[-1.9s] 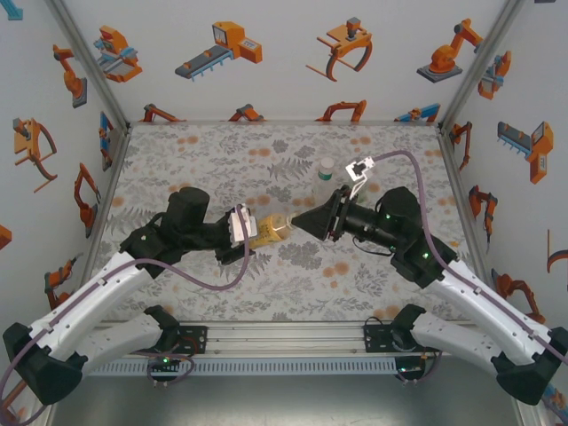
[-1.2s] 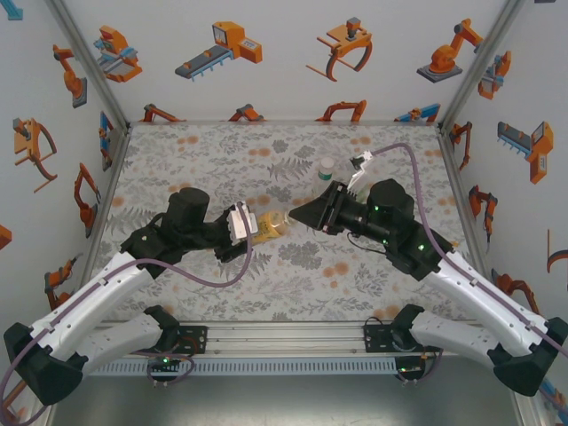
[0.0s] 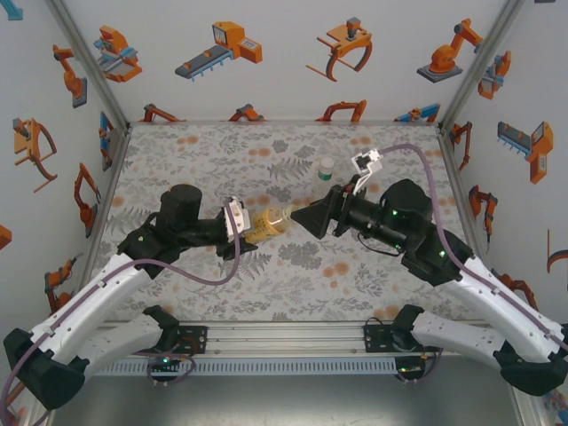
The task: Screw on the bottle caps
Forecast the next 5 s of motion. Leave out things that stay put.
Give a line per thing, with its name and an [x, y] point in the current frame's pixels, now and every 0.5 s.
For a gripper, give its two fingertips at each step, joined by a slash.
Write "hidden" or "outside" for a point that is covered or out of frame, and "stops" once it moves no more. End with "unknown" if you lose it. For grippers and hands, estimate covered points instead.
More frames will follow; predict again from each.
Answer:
yellow tea bottle: [262, 226] [268, 239] [271, 250] [271, 250] [268, 247] [258, 231] [256, 223] [259, 230] [269, 243] [273, 253] [273, 253]
pale yellow bottle cap: [292, 213] [298, 229] [301, 242] [301, 243] [298, 239] [287, 220] [283, 211] [288, 220] [299, 235] [303, 248] [303, 248]
robot's left gripper: [260, 222]/[263, 241] [266, 236]/[267, 255] [270, 246]/[267, 265] [270, 247]/[267, 266] [267, 245]/[265, 264] [256, 226]/[259, 244] [250, 219]/[256, 237] [259, 225]/[262, 244] [269, 243]/[268, 262] [271, 251]/[269, 270] [272, 252]/[269, 271]
robot's right gripper: [301, 195]/[314, 189] [306, 246]/[309, 217] [301, 254]/[300, 229] [297, 250]/[296, 232] [294, 243]/[294, 228] [287, 202]/[293, 197] [289, 189]/[295, 191] [292, 203]/[302, 195] [303, 249]/[304, 224] [300, 256]/[298, 235] [299, 254]/[297, 236]

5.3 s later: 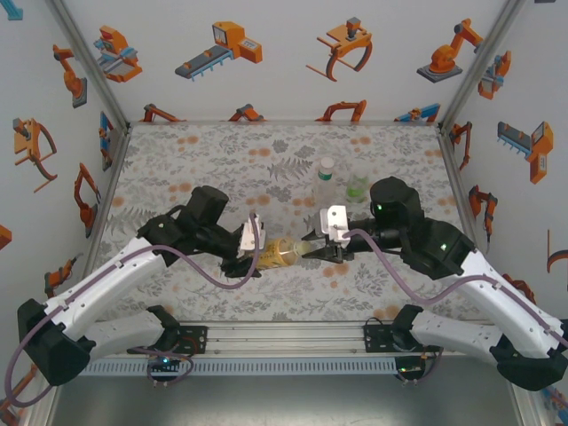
yellow tea bottle: [272, 254] [267, 242] [263, 234] [265, 236] [270, 245] [272, 253] [272, 254] [272, 254] [271, 246] [268, 237] [269, 237]
pale yellow bottle cap: [303, 248] [295, 235] [290, 225] [292, 227] [298, 238] [302, 247] [302, 249] [301, 248] [299, 240] [295, 229] [296, 229]
robot's left gripper: [271, 252]/[268, 271] [262, 241]/[263, 260] [257, 231]/[260, 250] [262, 232]/[264, 251] [269, 243]/[269, 262] [274, 253]/[270, 272] [273, 255]/[270, 273] [273, 255]/[270, 273] [268, 243]/[267, 262] [262, 234]/[264, 252] [263, 232]/[265, 250]
robot's right gripper: [298, 253]/[297, 238] [291, 229]/[295, 219] [294, 204]/[300, 205] [297, 201]/[307, 202] [303, 227]/[310, 209] [302, 256]/[300, 231] [300, 258]/[298, 239] [299, 254]/[297, 240] [297, 231]/[301, 221] [302, 209]/[308, 211] [302, 207]/[311, 209]

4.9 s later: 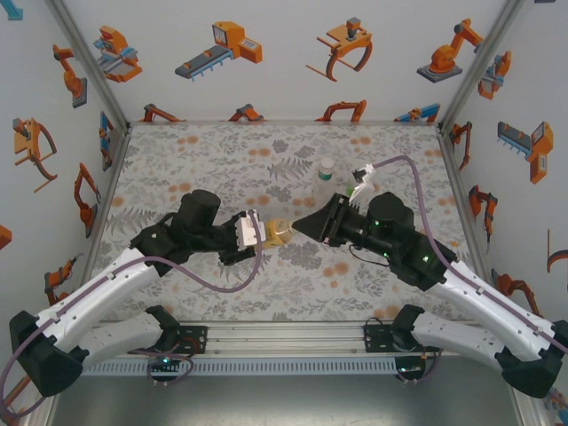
yellow tea bottle: [268, 235] [272, 245] [273, 254] [274, 258] [274, 258] [271, 247] [267, 235] [268, 235] [271, 243] [271, 247] [272, 251]
pale yellow bottle cap: [295, 227] [300, 237] [302, 248] [303, 252] [303, 251] [299, 240] [295, 227] [295, 227] [300, 235] [300, 240] [301, 245]
robot's left gripper: [262, 232]/[265, 250] [268, 238]/[268, 257] [275, 255]/[271, 273] [275, 258]/[271, 276] [275, 259]/[270, 277] [270, 246]/[268, 265] [262, 230]/[264, 248] [263, 227]/[265, 246] [270, 243]/[269, 262] [273, 254]/[270, 272] [273, 254]/[270, 272]
robot's right gripper: [303, 207]/[309, 209] [311, 214]/[321, 202] [307, 260]/[306, 235] [304, 265]/[301, 242] [301, 258]/[299, 244] [297, 237]/[300, 225] [299, 205]/[306, 206] [302, 202]/[310, 204] [305, 223]/[312, 207] [299, 254]/[299, 231] [299, 251]/[298, 236]

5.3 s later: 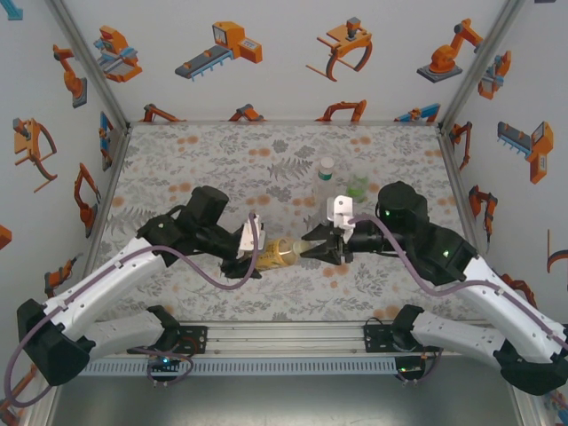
yellow tea bottle: [272, 254] [266, 239] [264, 231] [266, 236] [272, 249] [272, 256] [271, 257] [271, 257] [268, 248] [265, 238] [264, 233]
pale yellow bottle cap: [301, 248] [293, 231] [290, 222] [294, 227] [300, 242] [301, 250] [301, 251] [300, 250] [296, 242] [292, 231] hidden
robot's left gripper: [272, 254]/[269, 272] [261, 234]/[263, 252] [256, 225]/[260, 244] [262, 229]/[264, 247] [272, 248]/[269, 267] [274, 257]/[269, 275] [274, 257]/[269, 275] [273, 258]/[268, 276] [264, 245]/[263, 264] [259, 233]/[261, 252] [260, 228]/[263, 247]
robot's right gripper: [297, 247]/[298, 233] [294, 213]/[300, 208] [299, 200]/[304, 203] [302, 200]/[312, 199] [304, 243]/[307, 220] [300, 259]/[298, 236] [300, 257]/[298, 239] [298, 254]/[297, 239] [292, 234]/[295, 223] [292, 212]/[299, 208] [276, 214]/[297, 205]

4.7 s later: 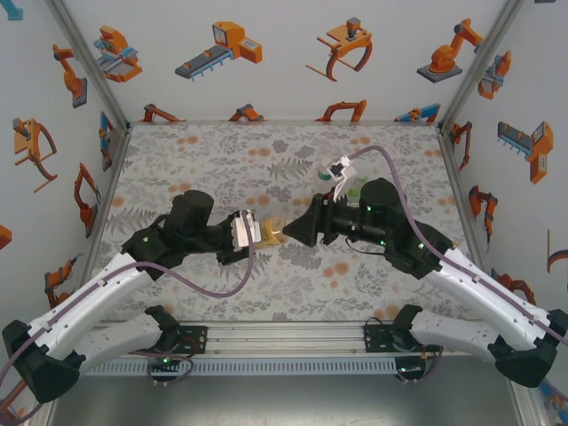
yellow tea bottle: [264, 234] [264, 232] [264, 230] [264, 230] [281, 230] [297, 228] [295, 214] [293, 200] [291, 188] stops
pale yellow bottle cap: [290, 226] hidden hidden hidden hidden hidden hidden hidden hidden hidden [291, 166]
robot's left gripper: [260, 230]/[262, 249] [261, 228]/[264, 247] [260, 227]/[263, 246] [259, 226]/[262, 246] [259, 220]/[264, 250] [259, 220]/[264, 249] [258, 219]/[263, 248] [258, 218]/[263, 247] [258, 218]/[263, 247] [258, 216]/[263, 246] [253, 204]/[264, 237]
robot's right gripper: [288, 211]/[299, 206] [268, 219]/[288, 206] [256, 220]/[273, 209] [259, 218]/[271, 210] [261, 224]/[275, 215] [295, 206]/[311, 199] [281, 177]/[297, 169] [277, 171]/[292, 163] [275, 171]/[293, 163] [273, 157]/[292, 148] [292, 153]/[316, 140]

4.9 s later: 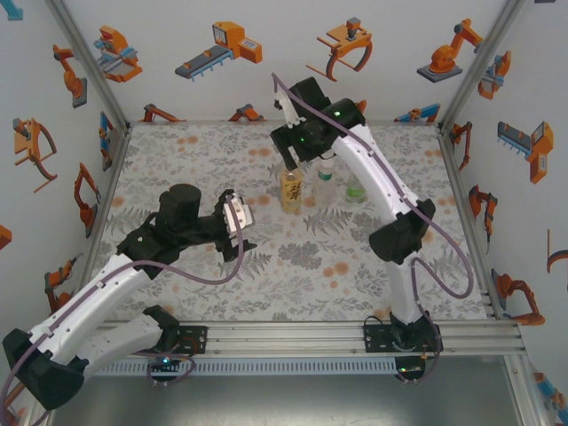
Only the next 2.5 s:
robot's left gripper: [254, 209]/[262, 238] [235, 193]/[258, 220] [187, 202]/[218, 213] [168, 208]/[199, 212] [169, 203]/[197, 203] [165, 198]/[193, 197]
robot's right gripper: [283, 152]/[304, 141] [330, 176]/[363, 162] [368, 211]/[400, 207] [385, 205]/[416, 209] [386, 202]/[416, 206] [381, 197]/[411, 200]

